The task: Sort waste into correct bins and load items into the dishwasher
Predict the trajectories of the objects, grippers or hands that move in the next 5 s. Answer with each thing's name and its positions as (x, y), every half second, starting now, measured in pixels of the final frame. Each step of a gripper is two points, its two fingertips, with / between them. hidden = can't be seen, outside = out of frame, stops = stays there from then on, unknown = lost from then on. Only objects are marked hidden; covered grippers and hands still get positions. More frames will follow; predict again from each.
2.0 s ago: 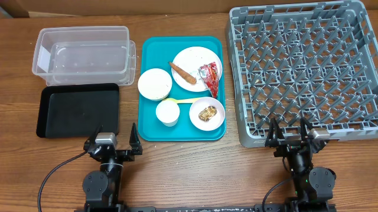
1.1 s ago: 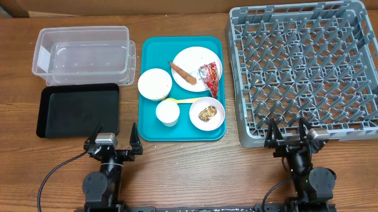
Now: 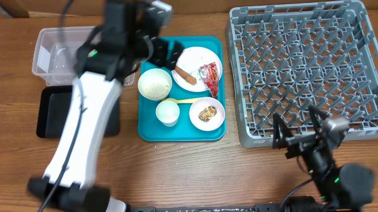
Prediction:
carrot: (183, 73) (183, 73) (184, 74) (184, 75) (185, 79) (185, 65) (149, 57) (98, 64) (90, 89) hidden hidden
robot's left gripper: (155, 35)/(184, 48) (191, 54)/(216, 66) (179, 60)/(191, 58) (180, 74)/(188, 72) (183, 74)/(186, 74) (182, 59)/(186, 58) (136, 47)/(140, 46) (99, 56)/(102, 54) (85, 93)/(89, 91) (97, 115)/(102, 110) (89, 99)/(104, 89)
robot's right gripper: (275, 113)/(309, 104) (266, 86)/(297, 85) (259, 94)/(285, 95) stops

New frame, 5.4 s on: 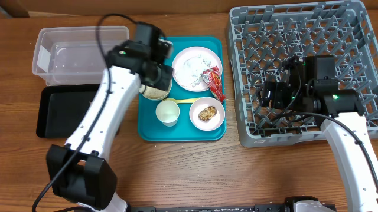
white cup: (168, 112) (168, 112) (168, 112) (172, 97) (177, 70) (182, 71) (190, 68) (220, 58) (255, 83) (272, 110) (269, 117)
robot's left gripper: (151, 76)/(166, 79) (162, 101)/(173, 105) (155, 112)/(164, 114) (166, 107)/(166, 107) (170, 72)/(170, 72) (179, 74)/(179, 74) (180, 75)/(180, 74) (181, 78)/(181, 73) (167, 83)/(175, 79) (147, 85)/(160, 83) (146, 85)/(160, 82)
robot's right gripper: (257, 93)/(282, 95) (257, 94)/(282, 95) (257, 94)/(282, 95) (248, 88)/(269, 88) (215, 80)/(226, 66) (183, 84)/(191, 66) (183, 80)/(188, 66) (206, 64)/(212, 54) (255, 83)/(270, 87) (273, 108)/(293, 113) (259, 113)/(277, 116)

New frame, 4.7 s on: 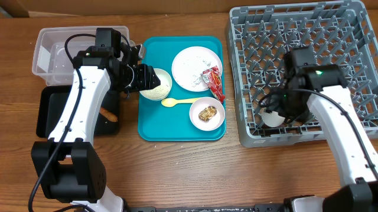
white cup: (273, 115) (266, 119) (260, 123) stops
pale pink bowl: (207, 114) (207, 114) (207, 114) (207, 114) (203, 114) (183, 117) (179, 118) (179, 118) (153, 108) (120, 94) (94, 89)
brown food chunk: (207, 114) (207, 114) (207, 114) (207, 114) (203, 114) (183, 115) (180, 117) (180, 117) (152, 108) (118, 98) (93, 98)
yellow spoon: (183, 101) (183, 101) (183, 101) hidden hidden (183, 101) (183, 101) hidden hidden hidden (192, 95)
robot's left gripper: (146, 86)/(160, 83) (146, 85)/(160, 82) (156, 88)/(173, 88) (177, 88)/(192, 93) (183, 104)/(193, 108) (155, 118)/(165, 122) (183, 96)/(196, 101) (192, 119)/(199, 122) (191, 120)/(191, 120) (154, 88)/(154, 88) (86, 80)/(86, 80)
robot's right gripper: (268, 110)/(287, 115) (257, 113)/(279, 117) (255, 115)/(283, 120) (254, 112)/(282, 117) (253, 110)/(281, 115) (253, 108)/(281, 113) stops

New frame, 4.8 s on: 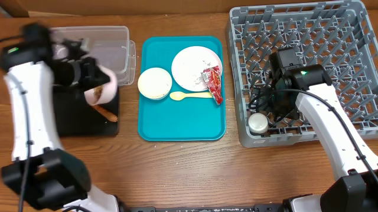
pale pink bowl: (101, 86) (85, 94) (92, 93) (152, 100) (179, 110) stops
brown food chunk: (98, 91) (86, 108) (85, 113) (85, 112) (85, 111) (85, 111) (85, 111) (85, 111) (85, 111) (85, 111) hidden
red wrapper: (213, 84) (213, 84) (213, 84) (213, 84) (213, 84) (213, 84) (213, 84) (212, 84) (203, 78) (177, 47) (151, 49)
robot's left gripper: (111, 79)/(111, 79) (69, 93)/(69, 93) (77, 82)/(77, 82) (178, 92)/(178, 92) (193, 121)/(193, 121) (190, 112)/(201, 120) (193, 59)/(217, 71) (192, 68)/(213, 78) (202, 75)/(202, 75) (156, 21)/(156, 21) (89, 32)/(91, 32)

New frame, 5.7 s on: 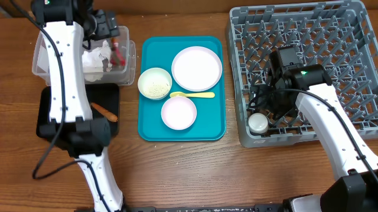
red wrapper: (117, 52) (115, 37) (107, 60) (118, 60) (121, 59) stops
robot's left gripper: (83, 39)/(114, 30) (68, 37)/(97, 25) (92, 42)/(103, 38) (100, 40)/(114, 38) (79, 49)/(97, 43) (144, 60)/(162, 62) (163, 77)/(174, 80) (167, 87)/(171, 88) (166, 79)/(173, 80) (172, 86)/(181, 89) (173, 90)/(177, 91)

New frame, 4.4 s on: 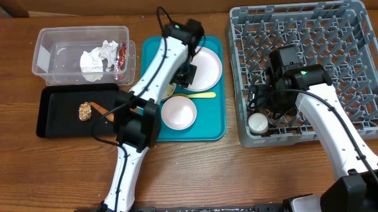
white bowl: (159, 85) (159, 84) (157, 84) (152, 81) (136, 63) (112, 69) (86, 81) (61, 94) (57, 93) (54, 85) (58, 83)
white rice: (159, 90) hidden hidden hidden hidden hidden hidden (61, 110) (61, 121) stops
robot's left gripper: (172, 84)/(182, 87) (173, 89)/(177, 90) (171, 90)/(174, 91) (173, 81)/(173, 81) (161, 55)/(161, 55) (97, 88)/(97, 87) (94, 94)/(94, 94) (64, 89)/(64, 88) (58, 92)/(58, 92) (55, 88)/(55, 88) (59, 86)/(59, 86)

